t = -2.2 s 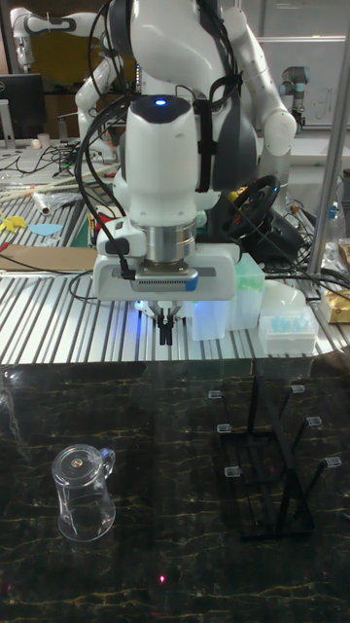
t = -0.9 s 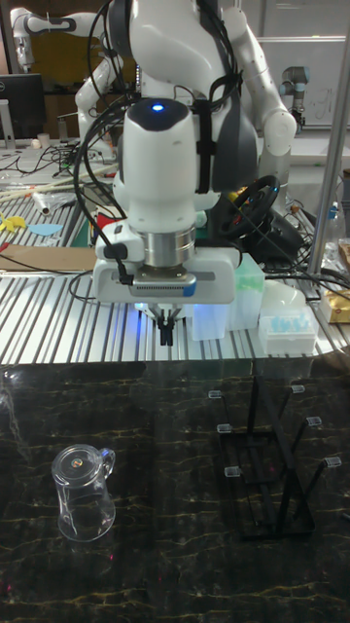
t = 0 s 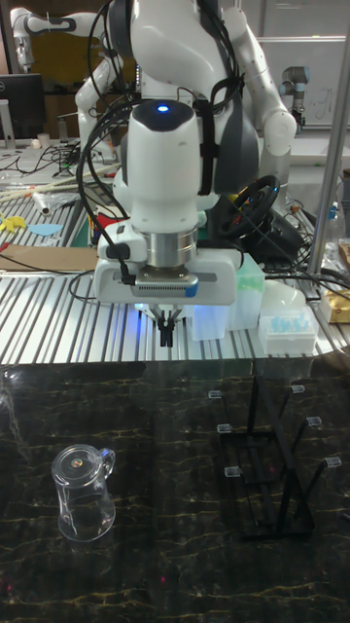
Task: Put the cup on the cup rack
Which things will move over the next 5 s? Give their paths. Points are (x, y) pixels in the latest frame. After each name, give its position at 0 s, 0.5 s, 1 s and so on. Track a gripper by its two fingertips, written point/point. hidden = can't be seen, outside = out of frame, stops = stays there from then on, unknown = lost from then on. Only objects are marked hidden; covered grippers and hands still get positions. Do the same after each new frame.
robot gripper: (163, 346)/(170, 347) (163, 346)/(170, 347) (162, 350)/(169, 351) (160, 356)/(167, 357) (150, 374)/(157, 375) (141, 392)/(148, 393) (135, 403)/(142, 404) (129, 415)/(136, 415) (126, 416)/(133, 417) (120, 418)/(134, 421) (114, 420)/(134, 425)

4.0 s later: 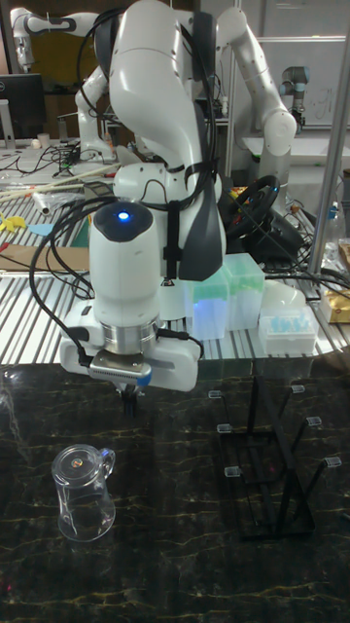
robot gripper: (126, 416)/(133, 417) (120, 418)/(134, 421) (114, 420)/(134, 425) (108, 422)/(135, 430) (102, 424)/(136, 434) (96, 426)/(136, 439) (90, 429)/(137, 443) (85, 430)/(138, 447) (76, 443)/(129, 461) (71, 451)/(123, 471) (70, 453)/(122, 473)

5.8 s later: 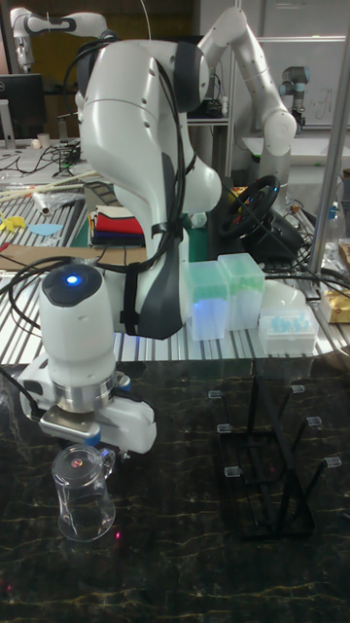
clear plastic cup with handle: (84, 492) (84, 492) (83, 492) (82, 493) (81, 494) (81, 485) (83, 474) (91, 458) (108, 435) (125, 412) (138, 404)
robot gripper: (68, 455)/(120, 476) (67, 457)/(119, 476) (70, 459)/(115, 476) (78, 462)/(107, 473) (86, 465)/(99, 470) (90, 457)/(99, 460) (91, 445)/(101, 448) (99, 429)/(108, 432) (114, 407)/(124, 410) (130, 385)/(140, 388) (142, 377)/(152, 380)

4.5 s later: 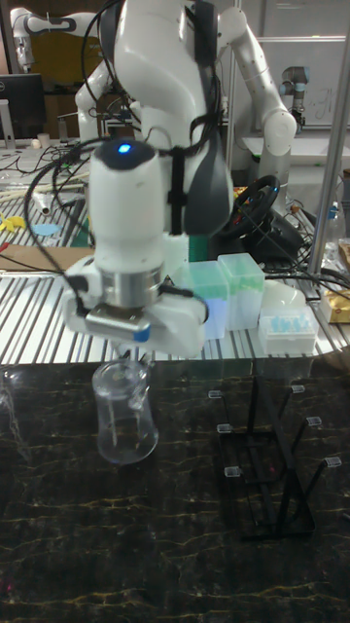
clear plastic cup with handle: (125, 412) (138, 404) (152, 396) (167, 388) (186, 379) (205, 371) (209, 375) (214, 381) (215, 388) (217, 395) (218, 400)
robot gripper: (130, 385)/(140, 388) (142, 377)/(152, 380) (154, 369)/(165, 371) (168, 362)/(178, 363) (187, 355)/(197, 357) (203, 348)/(213, 349) (207, 353)/(217, 354) (212, 359)/(222, 360) (213, 365)/(223, 366) (214, 371)/(224, 372) (214, 376)/(224, 377)

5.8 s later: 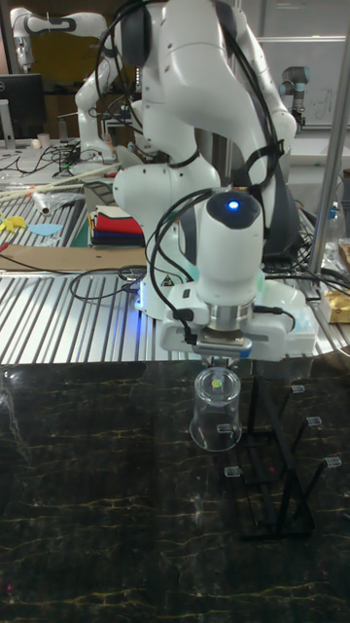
clear plastic cup with handle: (216, 409) (217, 415) (217, 420) (216, 423) (214, 426) (214, 426) (214, 422) (213, 419) (207, 417) (199, 415) (197, 414)
black metal cup rack: (270, 461) (270, 461) (270, 461) (270, 461) (270, 461) (270, 460) (269, 457) (268, 454) (266, 451) (263, 447) (262, 446)
robot gripper: (213, 385)/(223, 387) (214, 391)/(223, 392) (212, 395)/(225, 396) (208, 396)/(229, 397) (204, 396)/(234, 398) (200, 394)/(236, 397) (194, 391)/(240, 393) (189, 387)/(243, 390) (186, 384)/(240, 389) (182, 380)/(236, 386) (179, 370)/(233, 377)

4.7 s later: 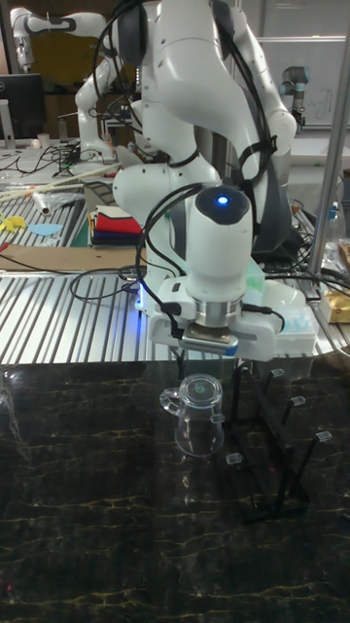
robot gripper: (180, 378)/(235, 385) (178, 364)/(232, 371) (170, 358)/(226, 366) (157, 353)/(217, 362) (151, 354)/(205, 362) (148, 358)/(191, 365) (145, 363)/(178, 367) (142, 367)/(164, 369) (139, 372)/(151, 372) (144, 367)/(151, 367) (158, 352)/(165, 352)

